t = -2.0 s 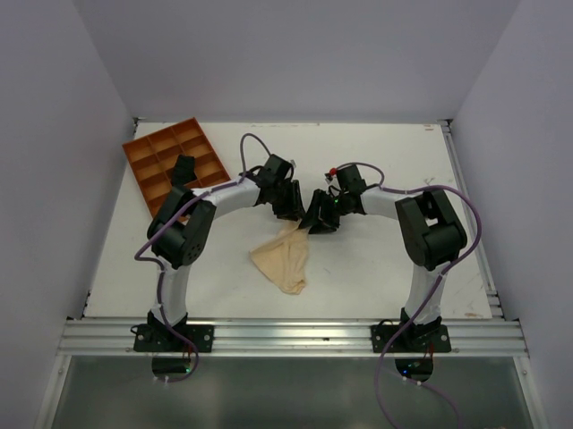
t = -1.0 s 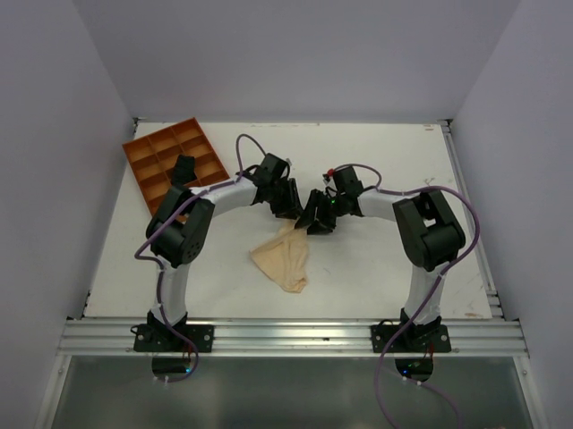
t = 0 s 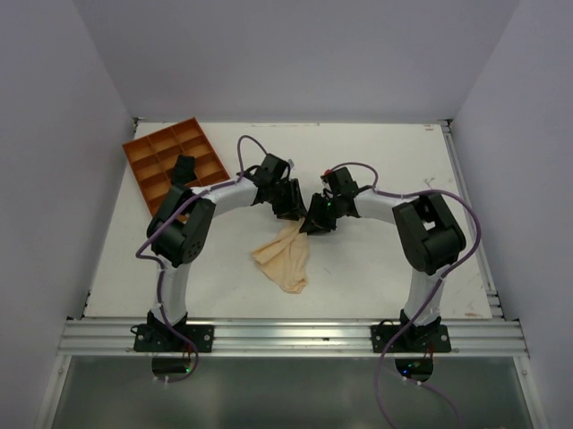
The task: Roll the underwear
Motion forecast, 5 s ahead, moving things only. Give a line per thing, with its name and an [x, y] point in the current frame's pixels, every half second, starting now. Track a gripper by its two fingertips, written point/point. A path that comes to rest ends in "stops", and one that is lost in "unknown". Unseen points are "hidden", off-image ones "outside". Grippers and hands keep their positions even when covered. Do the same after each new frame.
robot's left gripper: [299, 219]/[308, 216] [298, 217]/[307, 214] [296, 215]/[305, 211] [297, 214]/[306, 209] [296, 213]/[305, 208] [296, 213]/[305, 208] [298, 210]/[307, 206] [297, 205]/[306, 203] [283, 212]/[287, 212] [287, 213]/[291, 212] [286, 218]/[290, 217]
robot's right gripper: [301, 231]/[305, 233] [299, 225]/[311, 230] [297, 220]/[308, 225] [297, 221]/[306, 226] [295, 220]/[305, 226] [294, 223]/[301, 227] [298, 226]/[299, 227] [298, 225]/[299, 225] [298, 225]/[299, 225] [293, 221]/[301, 226] [299, 220]/[312, 226]

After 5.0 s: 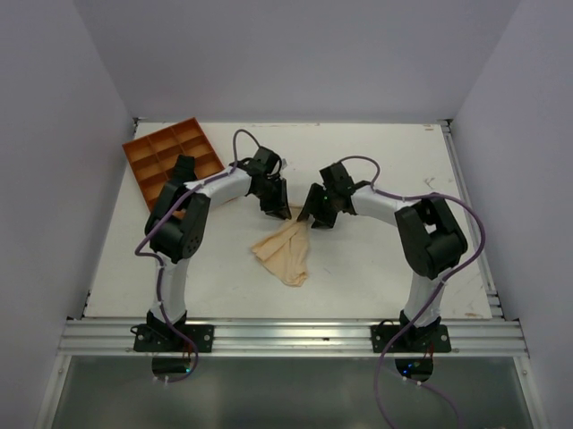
beige underwear: [285, 247] [285, 248] [286, 248] [286, 248] [286, 248] [285, 248] [289, 248] [305, 250] [310, 253] stops
robot's left gripper: [286, 218]/[290, 217] [287, 218]/[291, 218] [287, 218]/[291, 218] [287, 219]/[291, 218] [288, 219]/[292, 218] [288, 218]/[293, 218] [282, 212]/[290, 212] [268, 227]/[278, 229] [273, 229]/[287, 236] [284, 238]/[292, 254] [291, 242]/[297, 260]
robot's right gripper: [299, 219]/[312, 225] [297, 206]/[309, 212] [298, 209]/[311, 214] [299, 208]/[313, 214] [299, 212]/[309, 217] [298, 212]/[310, 218] [308, 218]/[309, 218] [332, 224]/[332, 225] stops

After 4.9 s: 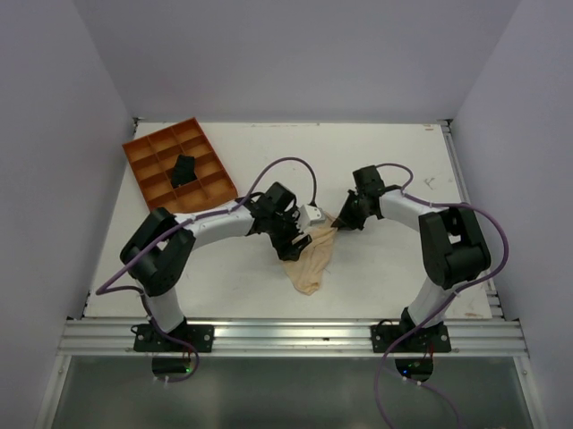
robot's left gripper: [291, 239]/[298, 258] [291, 249]/[292, 253] [296, 238]/[296, 239] [294, 250]/[294, 250] [305, 263]/[306, 265] [313, 274]/[319, 281] [314, 247]/[323, 257] [284, 225]/[295, 232] [299, 220]/[309, 226] [289, 214]/[300, 218] [285, 222]/[296, 226]
robot's right gripper: [335, 227]/[335, 227] [334, 226]/[334, 226] [334, 224]/[334, 224] [334, 224]/[334, 224] [333, 225]/[333, 225] [331, 227]/[331, 227] [326, 227]/[326, 227] [319, 221]/[329, 226] [323, 221]/[333, 225] [310, 251]/[316, 253] [306, 265]/[313, 267]

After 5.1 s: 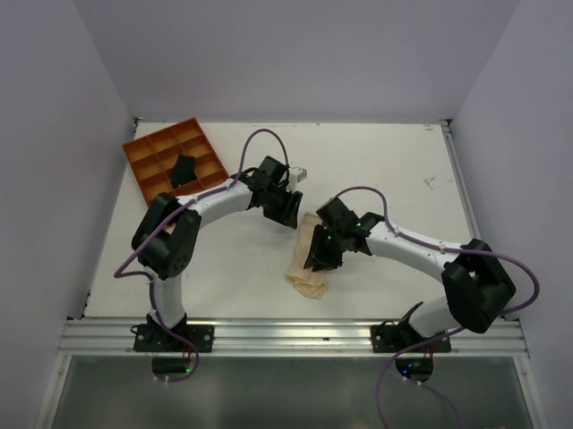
beige underwear: [309, 256] [309, 257] [312, 259] [317, 262] [320, 263] [321, 264] [322, 264] [320, 264] [315, 263] [311, 262] [308, 260]
robot's left gripper: [285, 222]/[296, 226] [285, 222]/[295, 226] [286, 222]/[296, 227] [308, 212]/[316, 216] [316, 225]/[322, 227] [317, 223]/[323, 226] [315, 223]/[322, 226] [287, 200]/[298, 203] [276, 236]/[284, 238] [284, 250]/[291, 252] [295, 281]/[298, 282]
robot's right gripper: [305, 266]/[312, 269] [309, 269]/[309, 269] [315, 271]/[315, 271] [321, 276]/[321, 276] [328, 276]/[332, 276] [325, 277]/[338, 276] [333, 283]/[334, 283] [317, 285]/[317, 285] [310, 275]/[320, 277] [313, 239]/[313, 239] [307, 236]/[307, 236]

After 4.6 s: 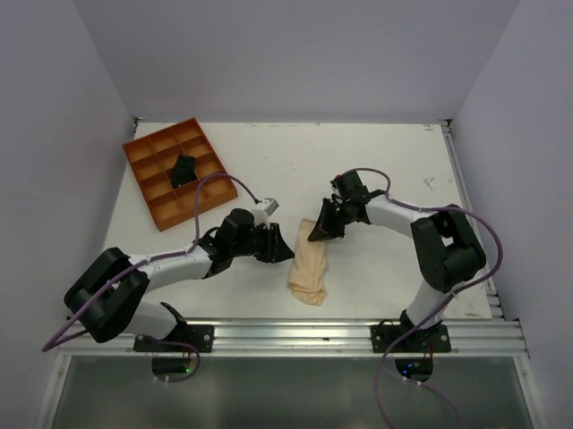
beige underwear: [310, 262] [308, 260] [306, 258] [304, 256] [304, 256] [304, 256] [304, 256] [304, 255] [305, 252] [310, 249] [331, 254]
robot's left gripper: [288, 253]/[294, 254] [295, 287]/[298, 289] [296, 266]/[300, 267] [270, 228]/[275, 228] [271, 230]/[277, 231] [275, 230]/[281, 231] [280, 249]/[284, 250] [288, 261]/[293, 262] [286, 273]/[290, 274] [283, 256]/[290, 257] [293, 220]/[298, 221]
robot's right gripper: [310, 238]/[310, 238] [307, 235]/[307, 235] [305, 229]/[305, 229] [295, 284]/[295, 284] [290, 275]/[290, 275] [298, 293]/[298, 293] [310, 220]/[315, 222] [313, 225]/[326, 228] [314, 222]/[317, 223] [323, 222]/[325, 223] [365, 241]/[373, 248]

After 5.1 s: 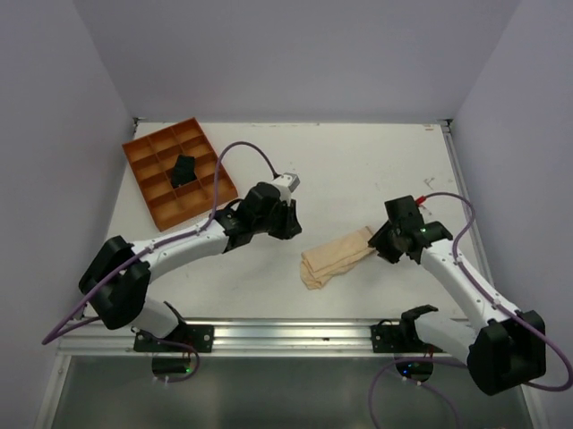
beige underwear: [337, 256] [342, 256] [340, 249] [338, 242] [336, 240] [325, 247] [319, 251] [319, 251] [318, 253] [312, 245] [306, 238]
robot's left gripper: [298, 229]/[301, 229] [329, 280]/[329, 280] [326, 289]/[326, 289] [304, 260]/[304, 260] [279, 213]/[279, 213] [273, 220]/[276, 220] [284, 278]/[297, 279] [303, 281]/[317, 281] [308, 283]/[311, 283] [296, 269]/[296, 269] [299, 254]/[299, 254]
robot's right gripper: [371, 245]/[379, 252] [369, 191]/[371, 192] [360, 199]/[360, 199] [364, 217]/[365, 217] [370, 245]/[370, 245] [328, 270]/[328, 270] [332, 263]/[335, 263] [336, 259]/[339, 259] [338, 261]/[343, 261] [316, 264]/[327, 259] [303, 267]/[317, 252]

